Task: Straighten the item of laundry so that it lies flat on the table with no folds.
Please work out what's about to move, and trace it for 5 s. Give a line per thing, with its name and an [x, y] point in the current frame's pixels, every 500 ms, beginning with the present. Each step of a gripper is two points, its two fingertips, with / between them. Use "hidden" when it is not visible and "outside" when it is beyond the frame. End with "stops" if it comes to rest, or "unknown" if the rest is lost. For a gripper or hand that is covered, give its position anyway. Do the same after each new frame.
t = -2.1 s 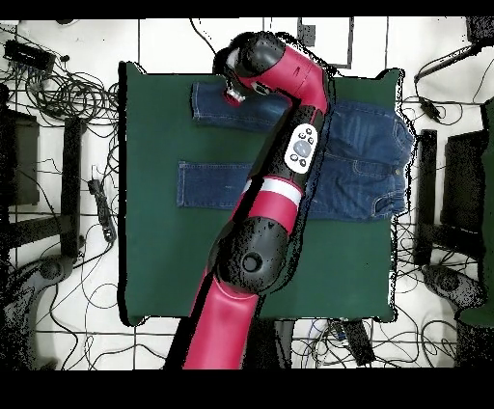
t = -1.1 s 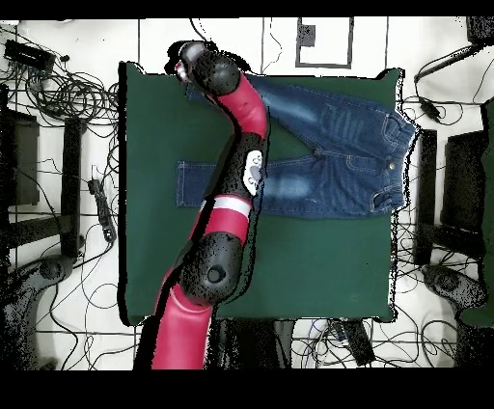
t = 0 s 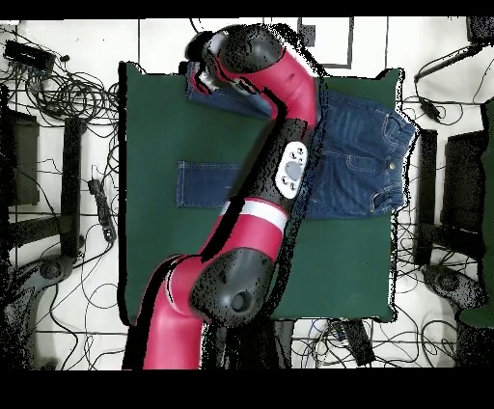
blue jeans: [309, 148] [309, 148] [309, 148] [309, 148] [309, 148] [309, 148] [309, 148] [309, 148] [308, 147] [304, 144] [296, 136]
gripper: [202, 82]/[202, 82] [264, 85]/[264, 85] [271, 93]/[271, 93] [265, 98]/[265, 98] [280, 105]/[280, 105] [289, 112]/[289, 112] [288, 111]/[288, 111] [289, 111]/[289, 111] [287, 110]/[287, 110] [280, 93]/[280, 93] [269, 72]/[269, 72]

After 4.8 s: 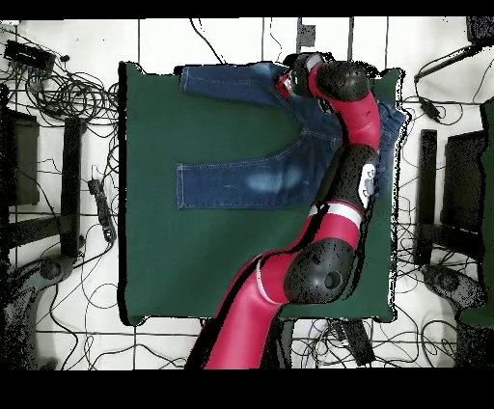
blue jeans: [299, 139] [293, 133] [293, 133] [293, 133] [293, 133] [293, 133] [293, 133] [293, 133] [295, 133] [301, 136] [311, 141]
gripper: [274, 77]/[274, 77] [260, 71]/[260, 71] [271, 78]/[271, 78] [306, 106]/[306, 106] [344, 118]/[344, 118] [364, 131]/[364, 131] [364, 126]/[364, 126] [365, 126]/[365, 126] [366, 129]/[366, 129] [375, 133]/[375, 133] [397, 144]/[397, 144]

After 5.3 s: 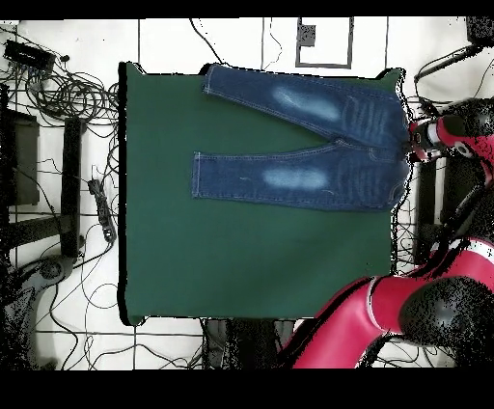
gripper: [405, 147]/[405, 147] [396, 147]/[396, 147] [396, 147]/[396, 147] [394, 147]/[394, 147] [397, 147]/[397, 147] [387, 138]/[387, 138] [378, 135]/[378, 135] [376, 134]/[376, 134] [359, 128]/[359, 128] [349, 125]/[349, 125] [338, 122]/[338, 122]

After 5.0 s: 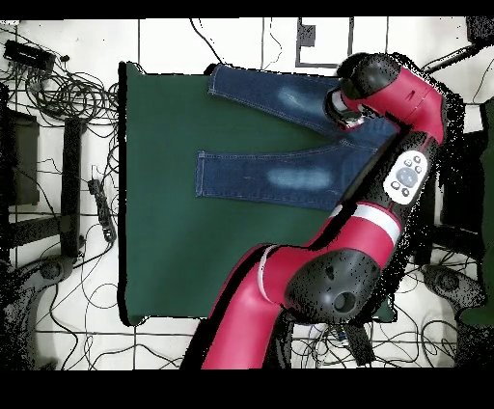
gripper: [338, 122]/[338, 122] [311, 119]/[311, 119] [301, 118]/[301, 118] [292, 130]/[292, 130] [283, 137]/[283, 137] [282, 137]/[282, 137] [282, 136]/[282, 136] [271, 140]/[271, 140] [272, 149]/[272, 149] [279, 159]/[279, 159] [281, 168]/[281, 168]

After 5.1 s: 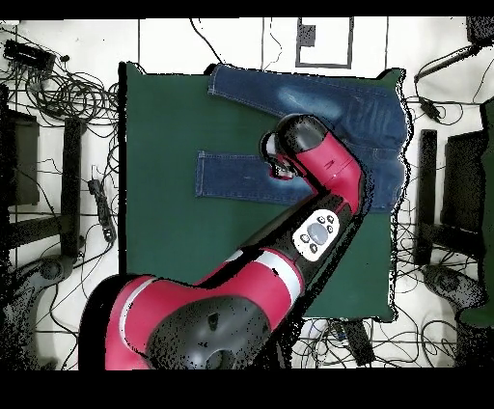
gripper: [281, 169]/[281, 169] [282, 178]/[282, 178] [284, 177]/[284, 177] [283, 175]/[283, 175] [278, 168]/[278, 168] [275, 153]/[275, 153] [273, 149]/[273, 149] [273, 149]/[273, 149] [277, 153]/[277, 153] [288, 165]/[288, 165] [289, 167]/[289, 167]

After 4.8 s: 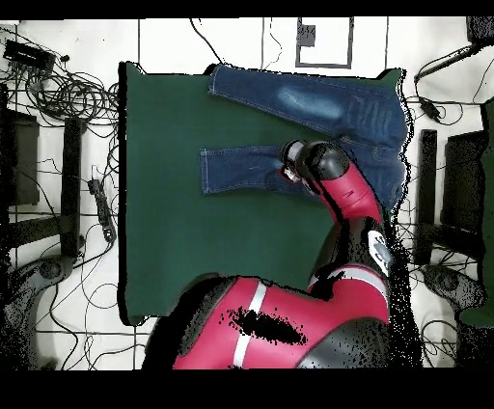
gripper: [289, 166]/[289, 166] [293, 169]/[293, 169] [297, 175]/[297, 175] [312, 173]/[312, 173] [332, 178]/[332, 178] [323, 177]/[323, 177] [305, 168]/[305, 168] [302, 165]/[302, 165] [295, 154]/[295, 154] [270, 144]/[270, 144] [254, 142]/[254, 142]

